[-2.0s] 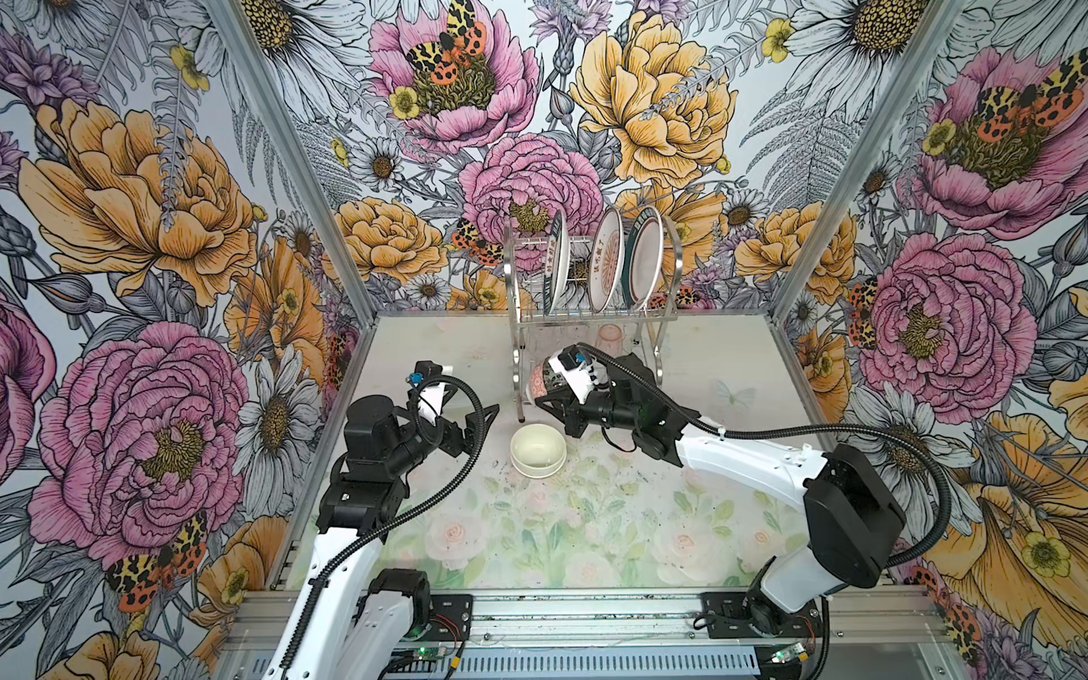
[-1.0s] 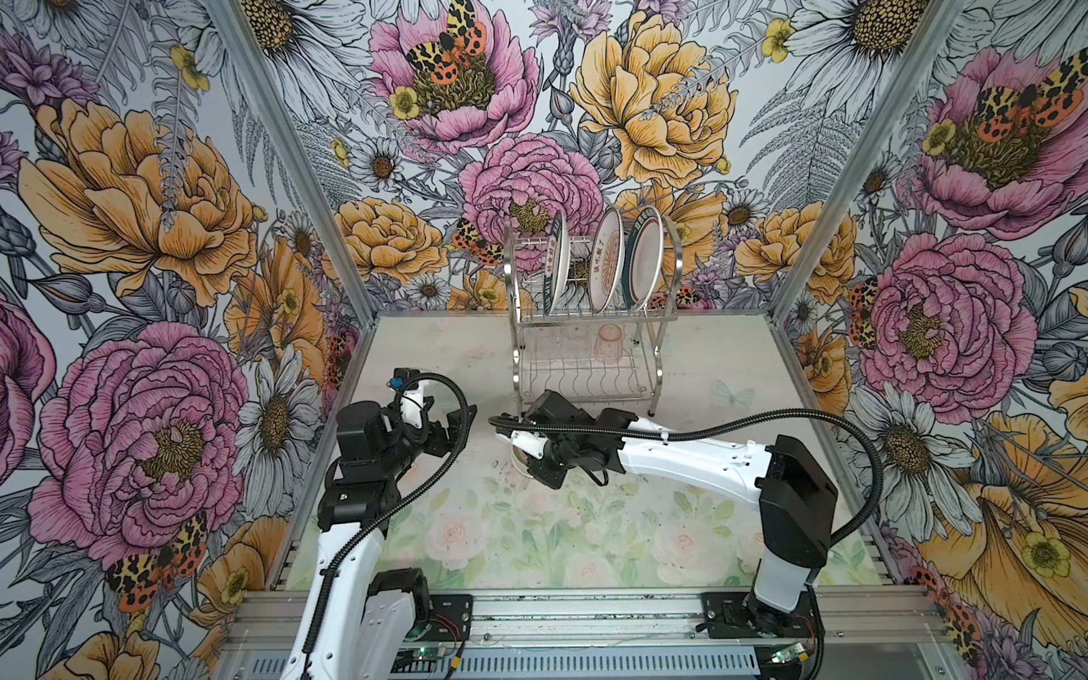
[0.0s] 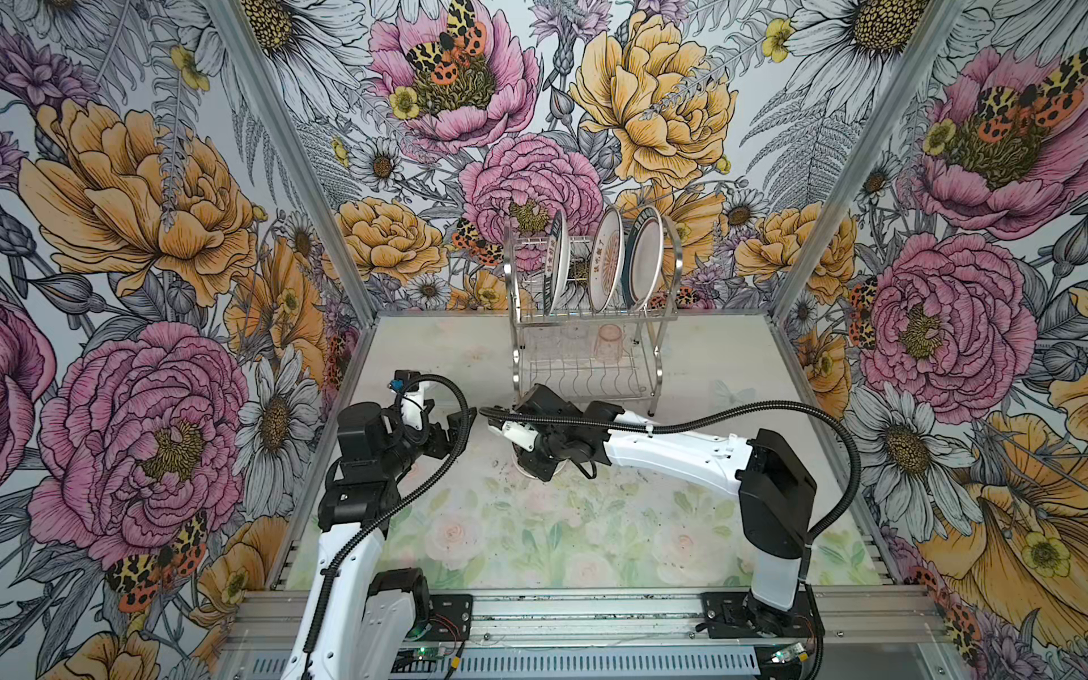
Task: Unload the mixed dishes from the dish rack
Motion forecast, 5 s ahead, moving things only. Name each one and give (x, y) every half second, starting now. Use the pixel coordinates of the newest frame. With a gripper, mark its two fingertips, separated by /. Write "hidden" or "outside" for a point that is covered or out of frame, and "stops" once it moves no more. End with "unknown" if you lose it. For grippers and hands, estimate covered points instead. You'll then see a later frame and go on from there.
robot's left gripper: (434, 403)/(474, 411) (434, 403)/(474, 411) (443, 392)/(481, 399) (484, 383)/(520, 390) (496, 376)/(524, 378) (503, 376)/(521, 376) (500, 368)/(518, 367) (477, 368)/(512, 365) (484, 318)/(528, 331) (527, 283)/(564, 299) (542, 269)/(566, 280)
robot's right gripper: (520, 461)/(525, 451) (519, 460)/(525, 450) (527, 435)/(540, 418) (564, 415)/(602, 387) (583, 405)/(623, 382) (590, 395)/(631, 375) (591, 388)/(633, 369) (595, 391)/(636, 371) (613, 389)/(655, 366) (621, 392)/(662, 367) (628, 391)/(671, 369)

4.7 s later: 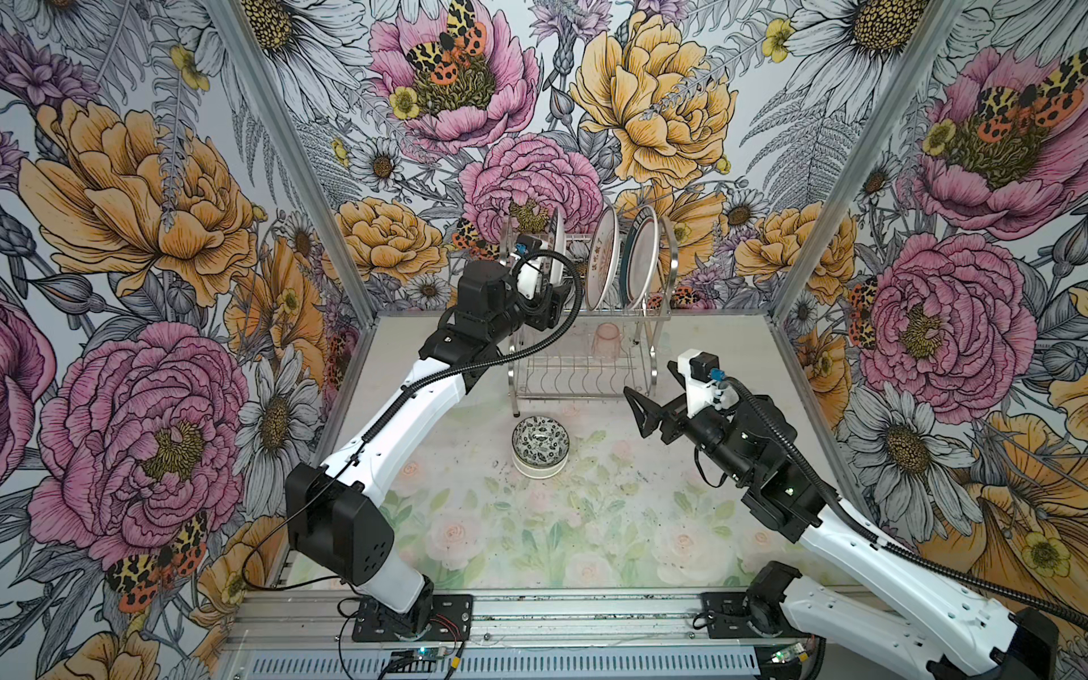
white plate with green lettered rim: (554, 260) (554, 260) (554, 260) (554, 260) (554, 259) (552, 253) (549, 244) (538, 227) (522, 281) (509, 357) (519, 395)
robot's left gripper: (536, 273)/(569, 287) (543, 271)/(565, 280) (548, 272)/(560, 277) (554, 274)/(561, 277) (557, 273)/(560, 274) (556, 271)/(560, 272) (556, 267)/(559, 268) (542, 247)/(545, 248) (512, 313)/(516, 316) (499, 402)/(501, 405) (515, 431)/(516, 435)
robot's right gripper: (625, 389)/(667, 365) (630, 391)/(673, 369) (632, 389)/(676, 368) (636, 388)/(680, 367) (637, 387)/(681, 367) (634, 388)/(678, 367) (631, 384)/(675, 364) (631, 381)/(673, 363) (630, 379)/(669, 367) (632, 378)/(664, 378) (628, 389)/(655, 396)

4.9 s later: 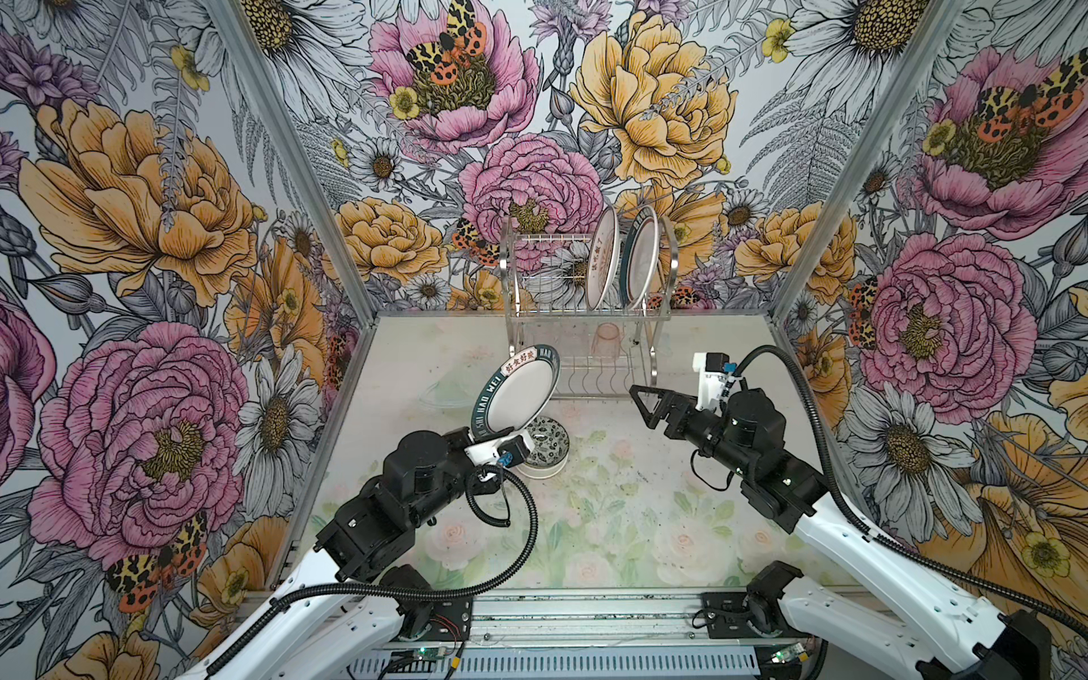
white plate with green lettered rim: (515, 393) (544, 411) (551, 414) (557, 414) (581, 405) (626, 408) (634, 451) (630, 464) (626, 463) stops
robot's left gripper: (512, 428)/(513, 432) (534, 447)/(534, 450) (543, 446)/(543, 449) (544, 447)/(543, 450) (538, 420)/(544, 456) (493, 375)/(535, 421) (512, 383)/(545, 423) (509, 398)/(540, 436) stops
robot's right gripper: (631, 389)/(659, 395) (604, 385)/(625, 394) (593, 405)/(604, 411) (590, 409)/(592, 410) (620, 389)/(622, 390) (666, 404)/(668, 405) (669, 446)/(672, 446) (659, 456)/(662, 457) (656, 456)/(663, 459) (654, 466)/(662, 471) (654, 460)/(668, 469)

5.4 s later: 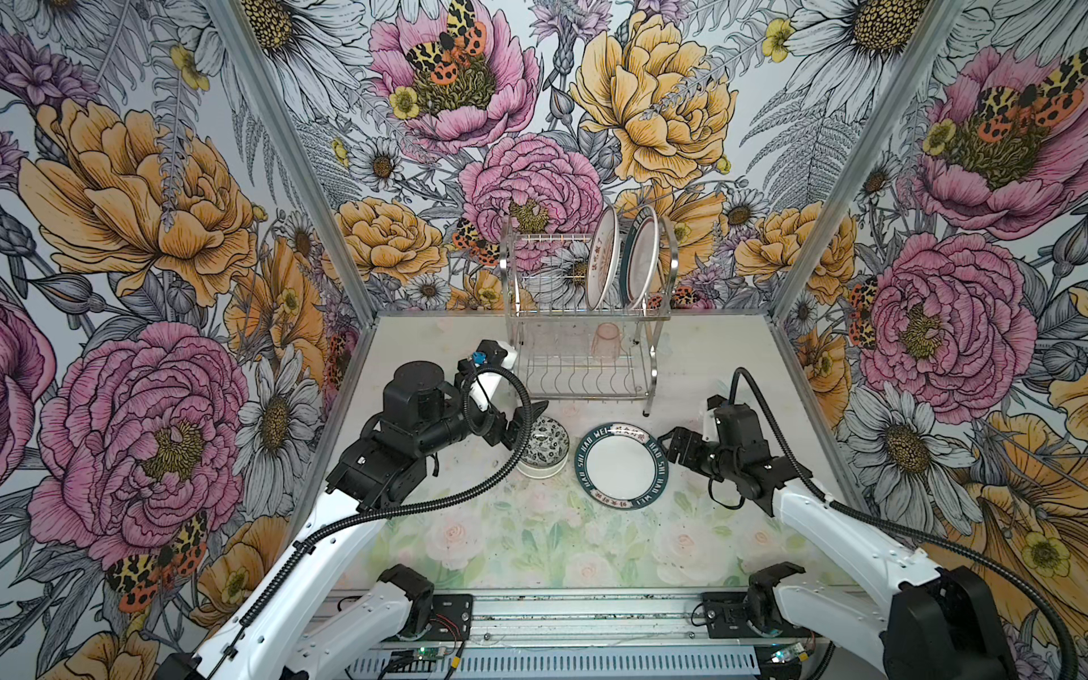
robot's left gripper: (507, 367)/(546, 403) (514, 300)/(560, 330) (563, 278)/(602, 303) (586, 271)/(616, 290) (598, 275)/(618, 286) (606, 276)/(621, 283) stops
robot's right gripper: (658, 441)/(687, 454) (659, 417)/(699, 414) (668, 396)/(708, 386) (670, 393)/(711, 382) (685, 391)/(730, 385) (696, 393)/(743, 390) (695, 394)/(742, 391) stops

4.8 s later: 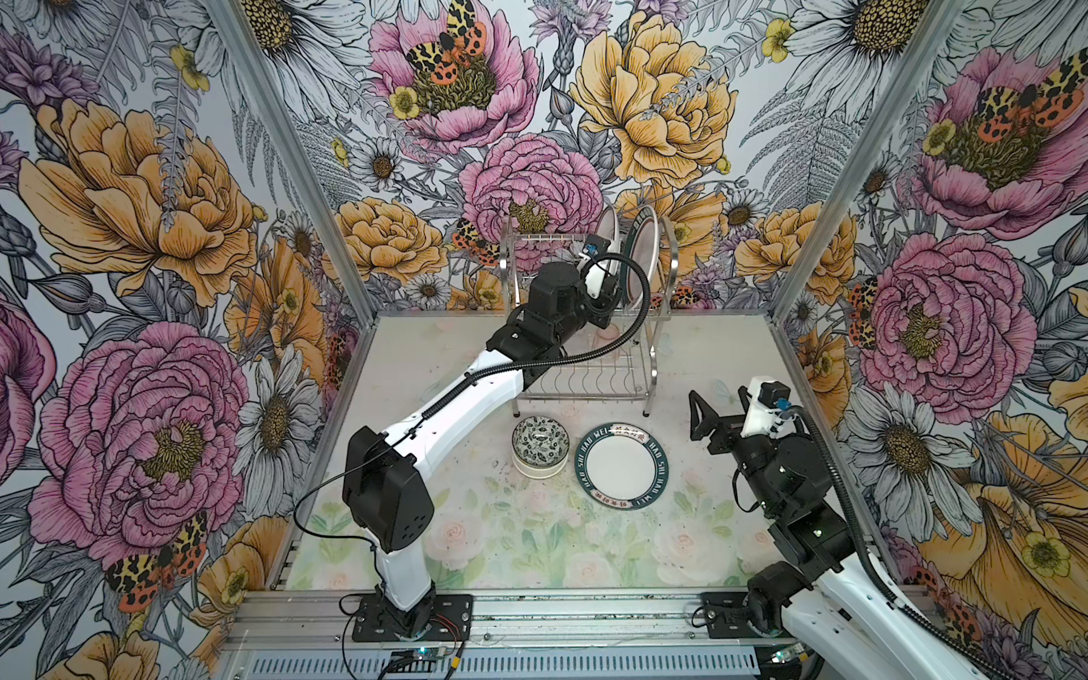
white plate with orange sunburst: (602, 258) (603, 258) (603, 258) (601, 256) (589, 238) (561, 202) (541, 253) (532, 346) (533, 402) (542, 415) (549, 416)
robot's left gripper: (607, 273)/(617, 277) (609, 275)/(615, 277) (610, 276)/(613, 277) (610, 275)/(612, 276) (599, 259)/(602, 260) (563, 229)/(566, 230) (535, 295)/(538, 297) (528, 402)/(531, 405) (525, 446)/(526, 449) (534, 456)/(534, 459) (539, 456)/(539, 459)
robot's right gripper: (690, 393)/(737, 390) (686, 391)/(732, 388) (680, 391)/(725, 386) (678, 389)/(723, 385) (676, 389)/(721, 384) (674, 388)/(718, 383) (670, 378)/(711, 377) (659, 382)/(694, 385) (632, 390)/(656, 394) (601, 411)/(620, 415) (589, 421)/(604, 425)

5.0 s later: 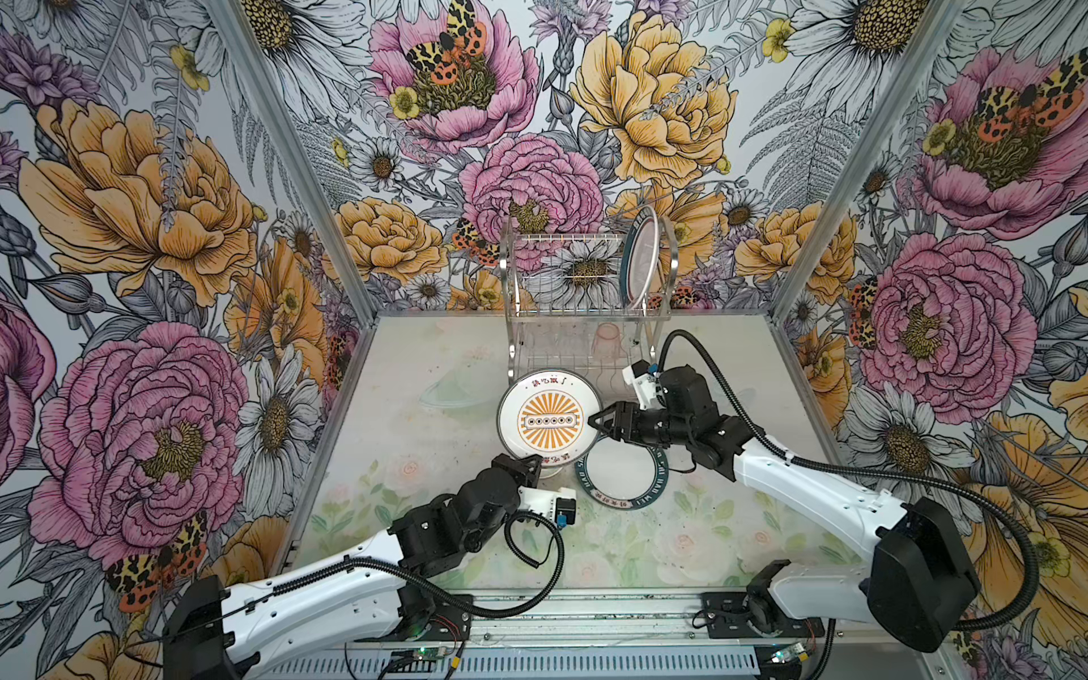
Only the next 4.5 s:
white plate with orange sunburst: (549, 416) (551, 418) (566, 406) (590, 424) (614, 442) (624, 456) (624, 461) stops
robot's left gripper: (539, 456)/(539, 459) (541, 458)/(541, 460) (530, 421)/(544, 466) (489, 382)/(528, 422) (509, 407)/(539, 445) stops
robot's right gripper: (589, 421)/(604, 425) (585, 412)/(587, 413) (602, 402)/(604, 403) (637, 409)/(639, 410) (654, 439)/(656, 440) (655, 450)/(658, 451) (656, 458)/(658, 459) (655, 457)/(664, 462) (653, 461)/(667, 468) (650, 461)/(669, 471)

